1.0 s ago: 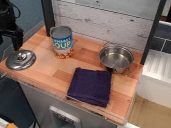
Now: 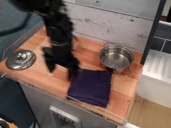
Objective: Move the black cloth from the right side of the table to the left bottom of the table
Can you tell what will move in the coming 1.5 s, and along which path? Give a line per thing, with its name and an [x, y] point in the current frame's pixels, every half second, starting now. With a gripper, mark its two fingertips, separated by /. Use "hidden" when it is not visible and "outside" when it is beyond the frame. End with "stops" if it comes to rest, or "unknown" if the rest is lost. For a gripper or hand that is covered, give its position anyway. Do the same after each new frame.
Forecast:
dark purple folded cloth: [91, 87] [90, 86] [89, 84] [60, 74]
black robot gripper: [51, 72]/[72, 80] [78, 81]/[99, 89] [79, 81]/[97, 90] [50, 71]/[66, 79]

